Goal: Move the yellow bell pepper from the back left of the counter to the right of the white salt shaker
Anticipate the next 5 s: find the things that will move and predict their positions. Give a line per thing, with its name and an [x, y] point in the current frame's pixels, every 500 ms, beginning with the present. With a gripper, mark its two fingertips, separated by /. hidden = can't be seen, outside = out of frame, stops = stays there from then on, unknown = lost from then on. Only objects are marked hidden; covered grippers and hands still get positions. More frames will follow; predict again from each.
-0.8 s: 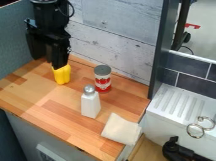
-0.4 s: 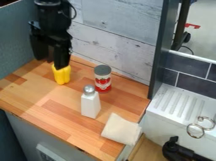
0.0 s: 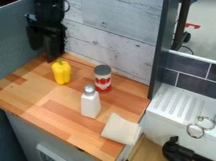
yellow bell pepper: [61, 72] [61, 72] [61, 72] [61, 72] [61, 72] [62, 74] [63, 70] [85, 49] [106, 47] [115, 61] [121, 76]
black robot gripper: [38, 48]/[54, 57] [41, 50]/[58, 57] [48, 56]/[64, 60] [53, 61]/[69, 65] [56, 61]/[66, 64] [58, 62]/[63, 64] [60, 57]/[63, 58] [82, 37]/[85, 37] [103, 34]/[106, 34] [111, 46]/[115, 47] [118, 62]/[121, 63]

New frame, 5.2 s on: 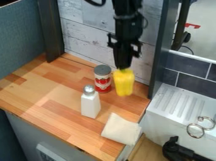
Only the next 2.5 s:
yellow bell pepper: [124, 82] [124, 98] [123, 100] [126, 102] stops
black robot gripper: [121, 68]/[124, 69] [122, 85]/[125, 86] [119, 89]/[122, 90] [117, 73]/[130, 80] [113, 59]/[130, 70] [109, 54]/[126, 65]

